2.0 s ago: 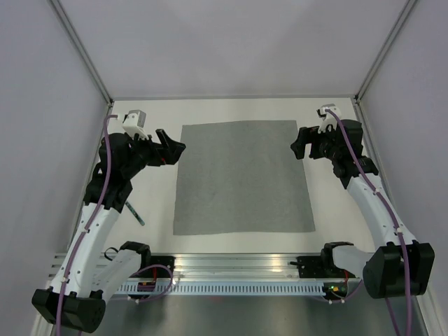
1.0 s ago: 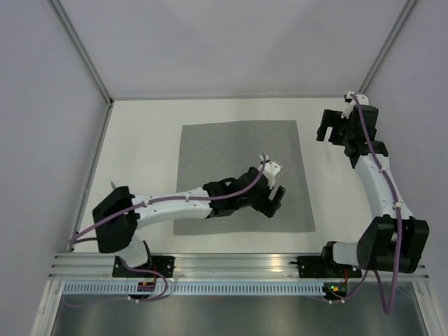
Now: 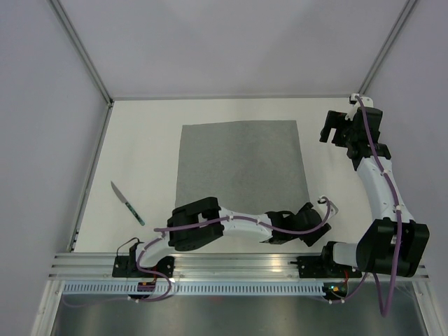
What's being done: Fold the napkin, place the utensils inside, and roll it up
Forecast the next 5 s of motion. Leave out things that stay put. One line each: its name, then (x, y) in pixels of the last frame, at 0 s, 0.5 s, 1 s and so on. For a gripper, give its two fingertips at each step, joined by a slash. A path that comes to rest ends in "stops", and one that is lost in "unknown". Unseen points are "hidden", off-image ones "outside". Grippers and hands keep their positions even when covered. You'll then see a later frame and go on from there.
grey cloth napkin: (242, 177) (243, 177) (244, 178) (246, 180) (236, 175) (229, 169) (226, 167) (225, 165) stops
robot's left gripper: (309, 222)/(319, 234) (310, 223)/(315, 229) (313, 225)/(313, 225) (312, 215)/(312, 215) (271, 164)/(271, 164) (234, 142)/(234, 142) (218, 131)/(218, 131) (210, 123)/(210, 123) (200, 122)/(200, 122) (198, 119)/(198, 119) (195, 119)/(195, 119)
robot's right gripper: (323, 132)/(347, 135) (323, 132)/(347, 136) (323, 133)/(346, 136) (321, 133)/(345, 137) (318, 135)/(341, 137) (316, 136)/(339, 138) stops

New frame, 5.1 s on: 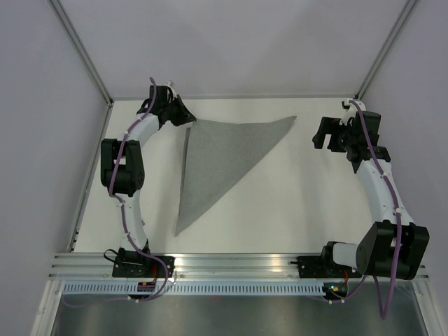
green-handled knife: (127, 203) (127, 203) (127, 203) (127, 203) (127, 203) (128, 202) (131, 191) (154, 162) (197, 138) (227, 157) (239, 164)
robot's left gripper: (195, 119)/(195, 119) (192, 116)/(192, 116) (184, 120)/(191, 115) (144, 146)/(156, 137) (130, 209)/(140, 196) (131, 217)/(139, 205) (136, 199)/(136, 199) (147, 159)/(147, 159) (204, 152)/(204, 152) (228, 166)/(228, 166) (238, 171)/(238, 171)
robot's right gripper: (314, 138)/(337, 140) (314, 138)/(337, 140) (314, 138)/(337, 140) (306, 140)/(327, 140) (299, 144)/(319, 143) (298, 147)/(318, 146) (297, 148)/(317, 147) (297, 149)/(317, 148) (298, 149)/(319, 147) (301, 147)/(322, 145) (301, 147)/(322, 145)

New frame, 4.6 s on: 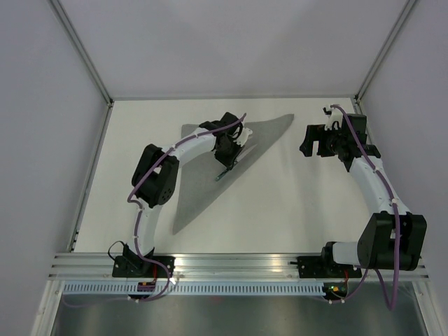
green-handled knife: (236, 162) (240, 164) (244, 166) (243, 167) stops
robot's left gripper: (231, 168)/(231, 168) (238, 172)/(238, 172) (238, 172)/(238, 172) (238, 174)/(238, 174) (238, 175)/(238, 175) (237, 175)/(238, 176) (234, 171)/(241, 175) (235, 141)/(245, 146) (195, 115)/(210, 120) (166, 125)/(183, 127) (156, 136)/(173, 137)
robot's right gripper: (301, 147)/(322, 145) (301, 147)/(322, 145) (301, 147)/(322, 145) (301, 148)/(322, 146) (301, 148)/(322, 146) (301, 148)/(322, 146) (301, 148)/(322, 146) (295, 150)/(315, 146) (251, 160)/(268, 148) (206, 194)/(216, 175) (197, 211)/(204, 190)

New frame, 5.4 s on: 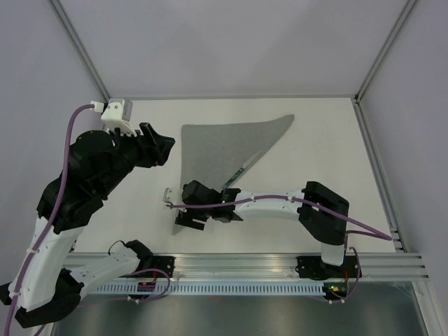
grey cloth napkin: (220, 162) (220, 162) (220, 162) (220, 162) (221, 160) (222, 158) (224, 155) (227, 151) stops
robot's left gripper: (156, 138)/(173, 139) (155, 138)/(171, 139) (154, 139)/(171, 139) (155, 140)/(172, 141) (156, 142)/(173, 142) (163, 138)/(180, 139) (173, 132)/(190, 133) (183, 133)/(199, 135) (191, 136)/(207, 138) (197, 139)/(212, 141) (200, 139)/(215, 141)
robot's right gripper: (191, 221)/(195, 199) (181, 241)/(181, 219) (177, 236)/(177, 217) (177, 230)/(176, 224) (173, 224)/(173, 224) (183, 204)/(183, 204) (211, 167)/(211, 167) (237, 156)/(237, 156) (246, 152)/(246, 152) (250, 152)/(250, 152) (254, 153)/(254, 153)

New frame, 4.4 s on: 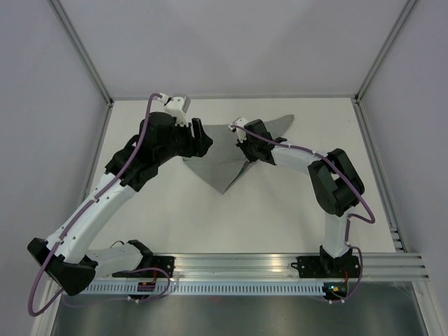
robot's left gripper: (196, 139)/(211, 140) (199, 139)/(215, 141) (204, 143)/(218, 145) (208, 150)/(222, 152) (220, 162)/(231, 163) (233, 165)/(241, 165) (237, 164)/(244, 164) (238, 163)/(246, 163) (240, 160)/(248, 159) (238, 149)/(246, 148) (223, 144)/(232, 143)
robot's right gripper: (249, 153)/(249, 153) (254, 153)/(254, 153) (256, 153)/(256, 153) (253, 151)/(263, 145) (258, 128)/(269, 123) (283, 129)/(293, 130) (283, 126)/(292, 129) (282, 122)/(289, 125) (284, 125)/(285, 125) (284, 119)/(284, 119) (248, 142)/(248, 142)

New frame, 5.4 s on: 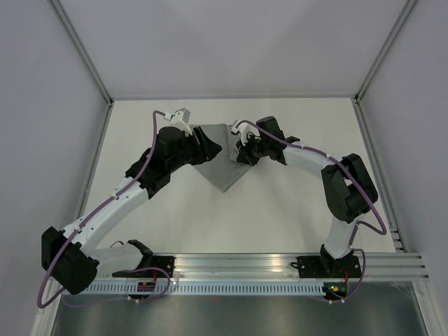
robot's left gripper: (211, 149)/(220, 147) (207, 160)/(216, 158) (205, 162)/(214, 160) (204, 164)/(214, 162) (204, 164)/(214, 162) (203, 164)/(214, 162) (202, 158)/(214, 157) (198, 158)/(212, 157) (174, 173)/(174, 173) (179, 167)/(179, 167) (187, 157)/(187, 157)
robot's right gripper: (237, 160)/(237, 160) (231, 167)/(231, 167) (226, 178)/(226, 177) (224, 184)/(224, 182) (219, 189)/(220, 184) (215, 188)/(218, 179) (229, 170)/(233, 162) (256, 148)/(262, 142) (257, 139)/(260, 138) (260, 150)/(262, 149) (261, 159)/(262, 158)

